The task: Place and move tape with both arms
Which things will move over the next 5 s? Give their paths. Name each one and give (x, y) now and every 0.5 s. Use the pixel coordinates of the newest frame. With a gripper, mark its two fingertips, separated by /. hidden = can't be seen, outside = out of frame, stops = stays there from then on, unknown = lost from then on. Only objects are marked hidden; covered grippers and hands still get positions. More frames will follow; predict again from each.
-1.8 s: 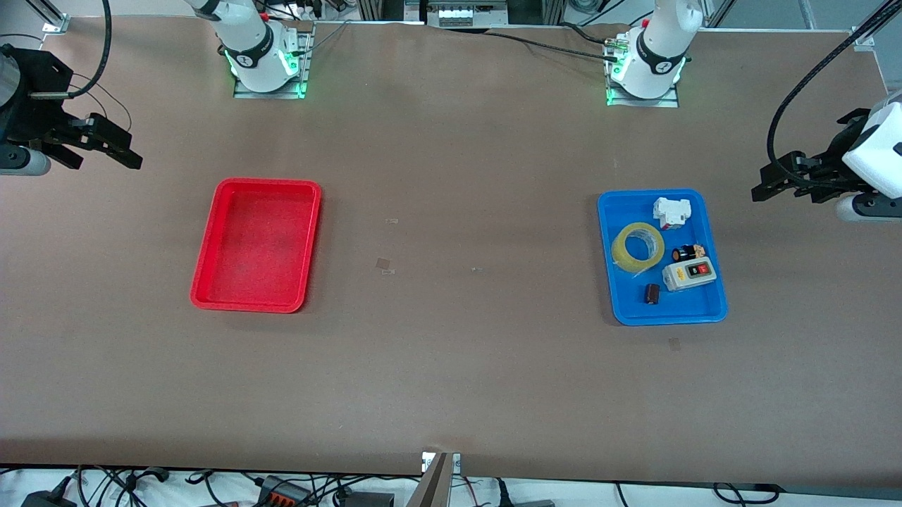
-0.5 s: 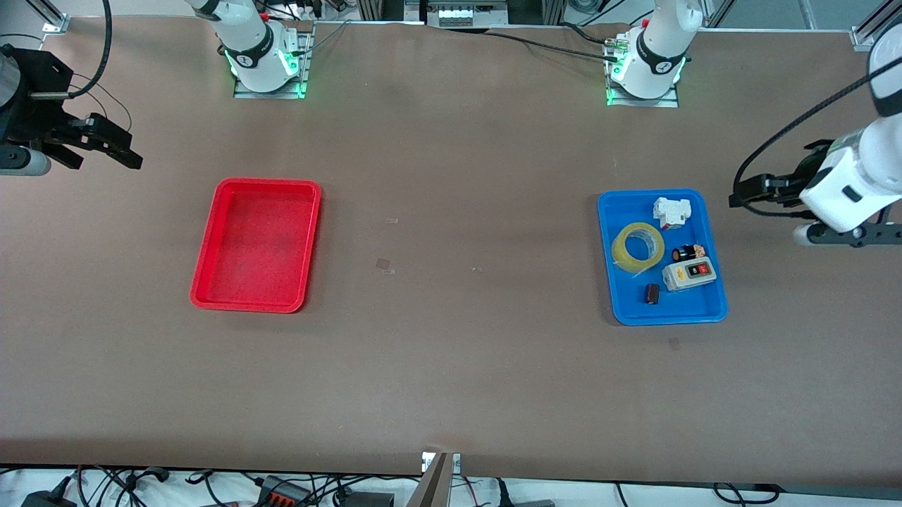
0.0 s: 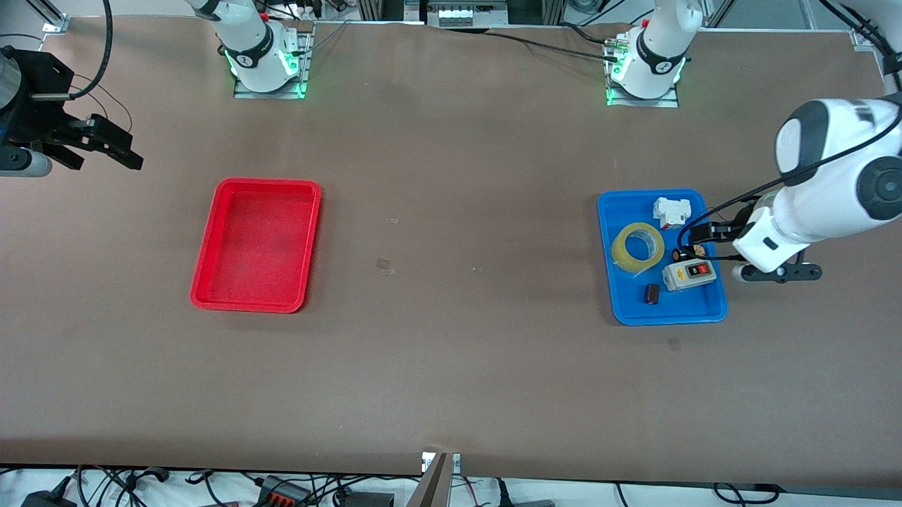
yellow tape roll: (637, 248) (637, 248) (637, 248) (637, 248) (637, 248) (637, 248) (636, 248) (634, 249) (631, 243) (627, 238) (535, 218)
robot's left gripper: (695, 239)/(740, 238) (670, 241)/(710, 240) (650, 247)/(687, 246) (643, 250)/(680, 250) (640, 251)/(676, 251) (633, 251)/(669, 251) (639, 252)/(661, 251) (647, 252)/(656, 252) (654, 252)/(664, 252) (642, 239)/(653, 239) (549, 218)/(560, 218)

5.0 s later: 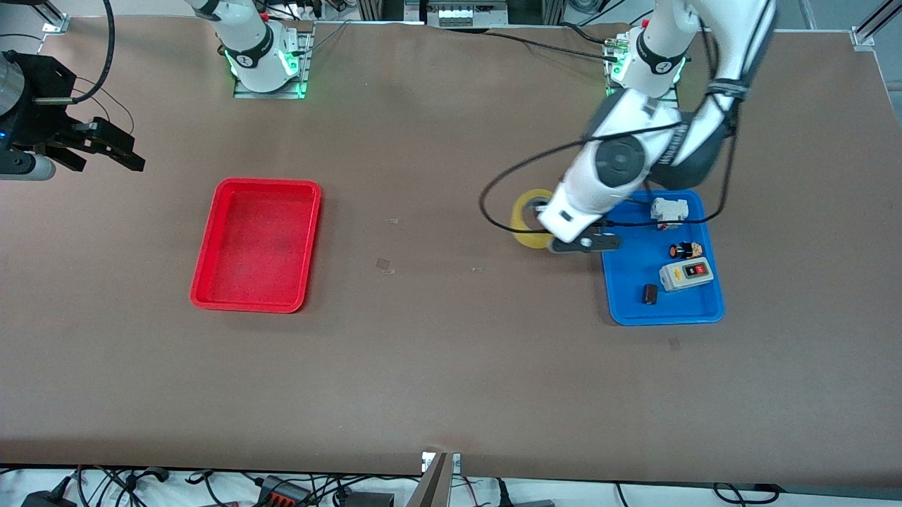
yellow tape roll: (537, 218) (453, 212) (441, 224) (430, 236) stops
robot's left gripper: (552, 219)/(563, 218) (469, 209)/(479, 207) (447, 223)/(457, 221) (442, 232)/(454, 230) (431, 239)/(464, 230) (473, 253)/(511, 238) (565, 245)/(610, 230) (650, 239)/(699, 227) (667, 235)/(717, 222) (725, 217)/(778, 205) (727, 184)/(780, 176)
robot's right gripper: (77, 164)/(134, 165) (86, 169)/(143, 169) (114, 181)/(169, 179) (113, 181)/(168, 179) (112, 180)/(168, 178) (187, 190)/(239, 186) (300, 221)/(346, 216) (373, 239)/(412, 234) (392, 242)/(428, 237) (395, 243)/(425, 239) (408, 246)/(416, 245)

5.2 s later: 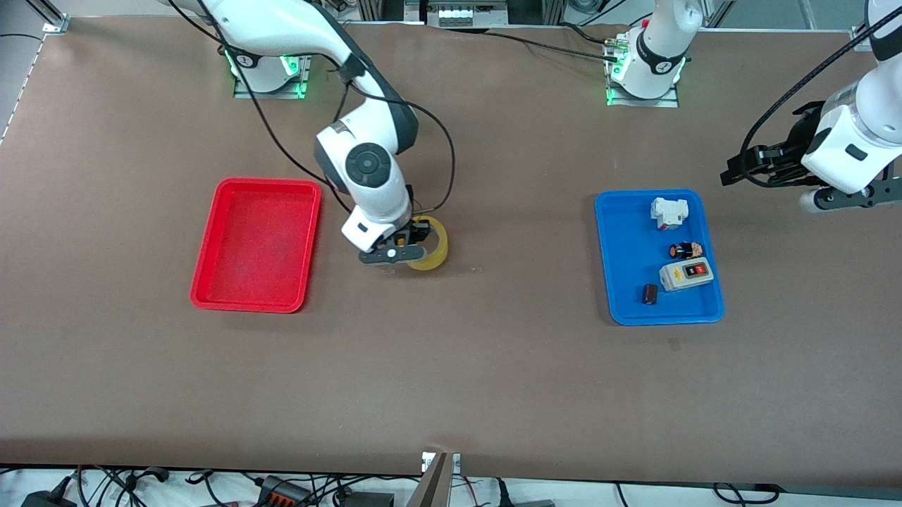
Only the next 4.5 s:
yellow tape roll: (424, 242) (347, 243) (276, 232) (258, 233) (259, 237) stops
robot's left gripper: (729, 178)/(783, 170) (734, 171)/(790, 169) (737, 172)/(795, 173) (721, 177)/(778, 179) (713, 173)/(770, 176) (736, 167)/(793, 167) (733, 169)/(791, 170) (752, 175)/(809, 174) stops
robot's right gripper: (399, 246)/(407, 246) (318, 244)/(327, 244) (251, 235)/(259, 235) (236, 237)/(244, 237) (230, 244)/(249, 243) (187, 254)/(226, 254) (117, 228)/(165, 231) (64, 171)/(120, 176) (59, 156)/(117, 160) (66, 158)/(124, 161)

